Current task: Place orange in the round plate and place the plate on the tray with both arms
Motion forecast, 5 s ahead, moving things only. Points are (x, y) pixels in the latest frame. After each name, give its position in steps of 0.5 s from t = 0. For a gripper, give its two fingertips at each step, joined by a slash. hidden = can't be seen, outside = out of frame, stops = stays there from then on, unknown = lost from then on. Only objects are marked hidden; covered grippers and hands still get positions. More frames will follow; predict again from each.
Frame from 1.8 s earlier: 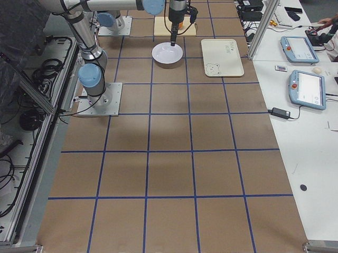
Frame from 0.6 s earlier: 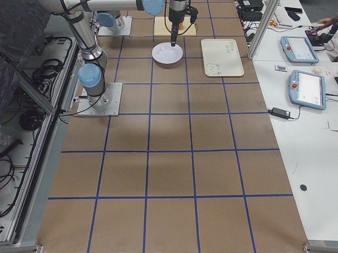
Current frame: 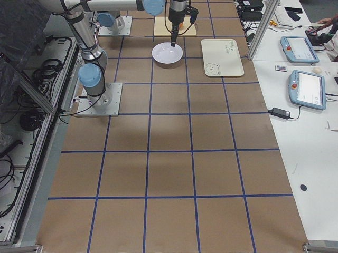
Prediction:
orange: (180, 25) (180, 25) (180, 25) (180, 25) (180, 25) (180, 25) (180, 25) (181, 26) (173, 38) (167, 46) (166, 49)
left gripper: (173, 46)/(173, 43) (173, 47)/(173, 43) (173, 47)/(173, 43) (172, 47)/(173, 43) (172, 47)/(173, 43) (172, 47)/(173, 43) (172, 47)/(173, 43) (172, 47)/(173, 43) (172, 48)/(173, 44) (174, 50)/(175, 47) (176, 54)/(178, 50)
right gripper: outside outside outside (180, 23)/(178, 21) (180, 24)/(178, 22) (180, 26)/(178, 23) (182, 26)/(178, 24) (184, 27)/(178, 25) (175, 38)/(171, 36) outside outside

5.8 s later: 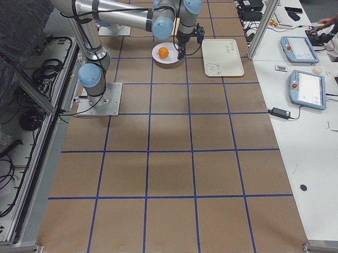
orange: (164, 53) hidden hidden hidden hidden hidden hidden hidden (167, 48) (171, 46) (176, 44)
white round plate: (167, 53) (167, 53) (167, 53) (167, 53) (167, 53) (167, 53) (167, 53) (167, 53) (169, 52) (173, 50) (178, 48)
left gripper: (179, 59)/(182, 56) (178, 67)/(180, 63) (177, 72)/(177, 67) (175, 68)/(175, 61) (174, 65)/(174, 57) (173, 65)/(173, 57) (173, 64)/(173, 57) (172, 63)/(172, 59) (174, 60)/(174, 58) (176, 55)/(176, 53) (180, 50)/(180, 47)

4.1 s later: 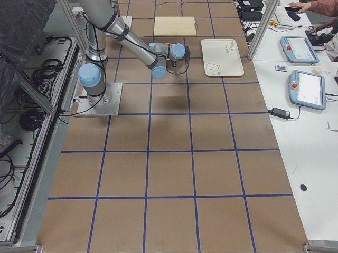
orange: (167, 48) (172, 46) (177, 43) (184, 39) (194, 40) (205, 41) (212, 43) (213, 46) (215, 48) hidden hidden
white round plate: (169, 52) (174, 50) (179, 47) (185, 44) (195, 44) (206, 46) (213, 47) (215, 50) (216, 53) stops
left gripper: (174, 60)/(174, 57) (177, 55)/(177, 52) (181, 50)/(181, 46) (187, 45)/(187, 42) (197, 47)/(198, 44) (208, 50)/(209, 46) (216, 52)/(216, 49) (217, 55)/(218, 52) (219, 58)/(220, 55) (221, 62)/(221, 58) (222, 66)/(223, 61)

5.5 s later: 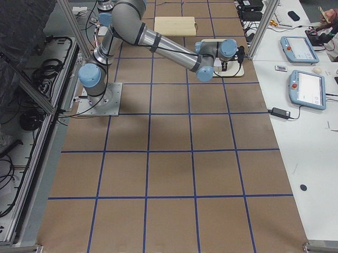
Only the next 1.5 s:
left gripper: (224, 70)/(224, 64) (208, 62)/(209, 58) (195, 55)/(197, 51) (183, 49)/(185, 45)

